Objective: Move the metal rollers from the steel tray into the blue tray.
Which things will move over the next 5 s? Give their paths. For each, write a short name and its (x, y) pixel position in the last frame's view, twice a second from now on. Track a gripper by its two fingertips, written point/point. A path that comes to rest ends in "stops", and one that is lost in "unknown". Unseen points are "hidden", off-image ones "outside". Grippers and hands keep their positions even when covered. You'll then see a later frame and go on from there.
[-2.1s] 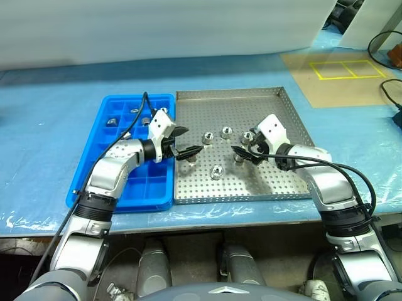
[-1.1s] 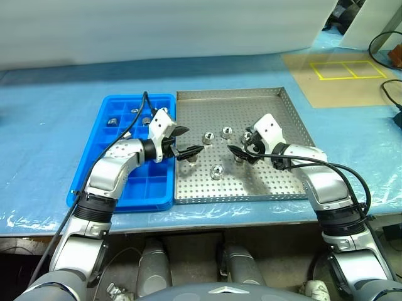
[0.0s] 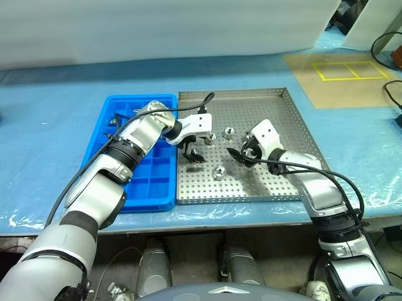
shiny metal roller: (193, 156) (191, 157) (191, 157) (191, 156) (195, 143) (173, 132) (133, 133) (109, 139) (116, 135) (125, 139) (126, 143)
shiny metal roller: (219, 172) (215, 172) (215, 172) (215, 172) (217, 174) (216, 173) (222, 174) (234, 175) stops
left gripper: (208, 139)/(206, 161) (200, 146)/(199, 170) (199, 150)/(199, 166) (199, 150)/(197, 164) (208, 139)/(206, 153) (185, 125)/(186, 140) (143, 124)/(147, 137) (117, 129)/(124, 139) (119, 127)/(130, 134) (127, 128)/(138, 137) (141, 125)/(156, 141)
right gripper: (246, 133)/(226, 148) (248, 135)/(229, 149) (248, 135)/(230, 149) (248, 135)/(230, 149) (247, 130)/(228, 145) (233, 114)/(216, 134) (177, 121)/(169, 150) (153, 125)/(150, 156) (161, 126)/(156, 155) (166, 125)/(162, 153) (179, 125)/(173, 152)

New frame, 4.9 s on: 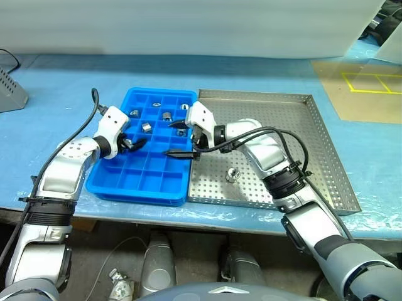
shiny metal roller: (126, 143) hidden (99, 158) (100, 158) (98, 160) (98, 160) hidden hidden (126, 143) stops
shiny metal roller: (232, 175) (225, 173) (216, 171) (214, 171) (212, 171) (203, 161) (180, 140) (128, 150) (103, 163) (104, 170) (108, 176)
shiny metal roller: hidden (215, 139) hidden hidden (202, 138) (202, 138) (200, 139) hidden hidden hidden hidden
shiny metal roller: hidden (246, 157) (239, 155) (237, 153) (235, 152) (234, 153) (232, 154) (245, 158) hidden hidden hidden
shiny metal roller: hidden (254, 140) (245, 138) (242, 137) (239, 136) (239, 136) (237, 136) hidden hidden hidden hidden
shiny metal roller: hidden (234, 133) (225, 132) (222, 132) (220, 132) (219, 132) (217, 132) hidden hidden hidden hidden
left gripper: (131, 124)/(148, 139) (181, 128)/(191, 147) (212, 146)/(213, 168) (220, 162)/(218, 183) (222, 167)/(222, 185) (213, 157)/(214, 170) (190, 134)/(193, 147) (136, 141)/(144, 154) (109, 154)/(120, 164) (109, 153)/(123, 164) (113, 145)/(129, 159)
right gripper: (168, 125)/(163, 153) (225, 125)/(213, 149) (258, 133)/(241, 154) (267, 140)/(247, 160) (269, 139)/(249, 158) (256, 132)/(238, 153) (225, 120)/(211, 142) (179, 126)/(172, 152) (158, 132)/(155, 161) (159, 134)/(157, 163) (163, 135)/(161, 162)

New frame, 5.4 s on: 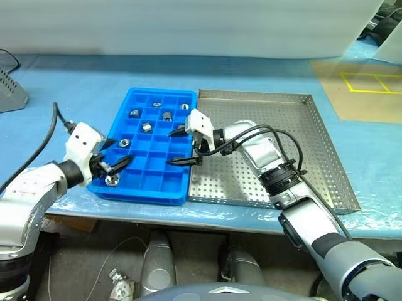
shiny metal roller: (124, 144) hidden (99, 157) (99, 157) (100, 157) hidden hidden hidden hidden hidden hidden
shiny metal roller: (112, 180) hidden (89, 198) (89, 198) (90, 199) (93, 194) (102, 186) (108, 179) (107, 180) (107, 181) hidden
shiny metal roller: hidden (217, 138) (205, 137) (202, 137) (202, 137) (181, 140) (151, 146) (126, 148) (133, 157) (131, 160) hidden
shiny metal roller: hidden (249, 158) (237, 152) (236, 152) (237, 152) hidden hidden hidden hidden (254, 158) (248, 157)
shiny metal roller: hidden hidden (240, 135) (241, 135) (242, 136) hidden hidden hidden hidden hidden (253, 139)
shiny metal roller: hidden (236, 134) (223, 131) (221, 131) (222, 132) hidden hidden hidden hidden hidden (232, 132)
left gripper: (117, 140)/(134, 156) (175, 125)/(187, 142) (203, 125)/(212, 139) (207, 128)/(213, 141) (206, 131)/(210, 143) (184, 134)/(190, 146) (153, 139)/(161, 150) (126, 140)/(137, 151) (136, 144)/(147, 156) (148, 123)/(161, 139) (188, 107)/(200, 126)
right gripper: (167, 135)/(165, 162) (220, 129)/(209, 152) (249, 137)/(233, 157) (253, 137)/(235, 157) (251, 135)/(233, 154) (227, 132)/(212, 154) (193, 132)/(184, 157) (164, 132)/(160, 161) (169, 131)/(165, 158) (179, 124)/(173, 151) (214, 119)/(202, 142)

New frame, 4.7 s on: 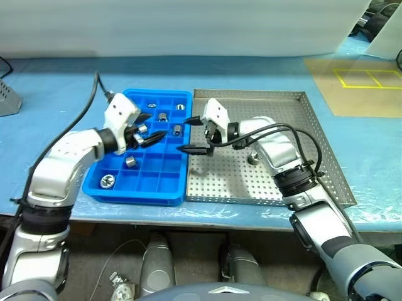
shiny metal roller: (107, 181) hidden (84, 200) hidden hidden hidden hidden hidden (103, 184) (100, 186) hidden
shiny metal roller: (131, 162) hidden hidden hidden hidden hidden hidden hidden (126, 164) (123, 166) (117, 169)
shiny metal roller: (254, 158) (245, 156) (231, 150) (235, 150) (235, 152) (229, 147) (204, 147) (182, 158) (165, 166) (164, 164) (159, 165)
shiny metal roller: hidden (253, 139) (237, 134) (240, 135) (241, 135) (240, 135) hidden hidden hidden (253, 139) (246, 136)
shiny metal roller: hidden (232, 132) (217, 130) (220, 130) (221, 130) (220, 130) (225, 131) (232, 132) (237, 133) (232, 134) (226, 131)
left gripper: (153, 115)/(167, 132) (211, 102)/(222, 121) (238, 115)/(242, 135) (209, 130)/(213, 150) (202, 139)/(207, 159) (195, 133)/(202, 152) (172, 126)/(182, 144) (152, 124)/(164, 142) (141, 123)/(155, 140) (171, 120)/(181, 137) (186, 122)/(195, 140)
right gripper: (183, 122)/(176, 148) (235, 117)/(219, 139) (254, 134)/(234, 149) (236, 139)/(220, 156) (237, 147)/(225, 157) (234, 142)/(221, 150) (206, 136)/(195, 150) (182, 139)/(174, 157) (175, 137)/(167, 156) (232, 112)/(220, 125) (258, 125)/(244, 135)

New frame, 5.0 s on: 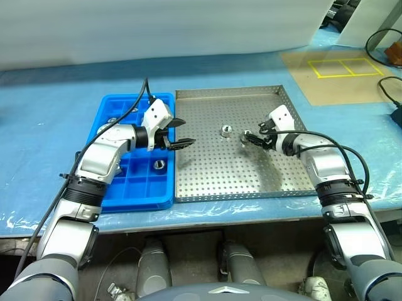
shiny metal roller: hidden hidden hidden hidden (106, 181) (107, 181) (105, 182) (99, 186) hidden hidden hidden
shiny metal roller: (117, 169) (117, 169) (120, 167) (125, 164) (129, 161) (131, 161) (128, 162) (122, 165) hidden hidden hidden
shiny metal roller: (159, 165) (159, 166) (161, 165) (165, 164) (170, 163) (172, 162) (171, 163) (163, 165) (161, 165) (161, 165) hidden
shiny metal roller: (246, 136) (249, 136) (224, 137) (185, 139) (146, 140) (152, 142) (155, 143) hidden hidden hidden hidden
shiny metal roller: (226, 131) (227, 131) (230, 131) (235, 132) (241, 133) hidden hidden (230, 132) (226, 131) (209, 138) (169, 152)
left gripper: (186, 122)/(195, 140) (184, 124)/(193, 143) (165, 124)/(177, 142) (135, 123)/(151, 141) (106, 122)/(125, 140) (112, 119)/(131, 137) (131, 117)/(147, 134) (172, 125)/(183, 143) (181, 134)/(190, 151) (164, 134)/(175, 152) (133, 133)/(147, 151)
right gripper: (258, 125)/(244, 135) (253, 131)/(242, 139) (227, 132)/(217, 142) (187, 134)/(178, 146) (146, 135)/(139, 150) (155, 124)/(148, 142) (176, 111)/(166, 130) (222, 112)/(208, 127) (225, 125)/(212, 135) (208, 132)/(198, 143) (167, 145)/(158, 160)

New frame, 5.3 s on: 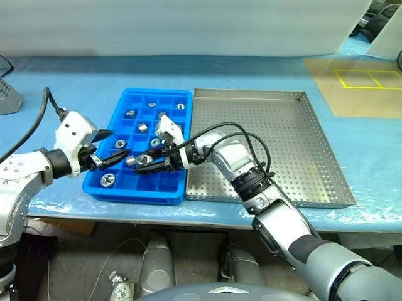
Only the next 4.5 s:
shiny metal roller: (131, 161) (133, 160) (132, 160) (114, 171) hidden hidden hidden hidden hidden hidden
shiny metal roller: hidden hidden (174, 162) (157, 167) (159, 166) (162, 165) stops
shiny metal roller: (144, 161) (146, 173) (148, 182) (135, 191) (137, 188) stops
left gripper: (114, 132)/(130, 150) (128, 128)/(143, 146) (152, 121)/(164, 138) (179, 130)/(190, 146) (178, 132)/(189, 149) (175, 132)/(186, 148) (175, 132)/(187, 147) stops
right gripper: (142, 153)/(134, 171) (158, 141)/(151, 158) (193, 122)/(185, 138) (253, 124)/(236, 135) (241, 126)/(225, 137) (238, 122)/(222, 134) (238, 124)/(223, 135) (237, 124)/(222, 136) (235, 123)/(221, 136) (233, 122)/(219, 135)

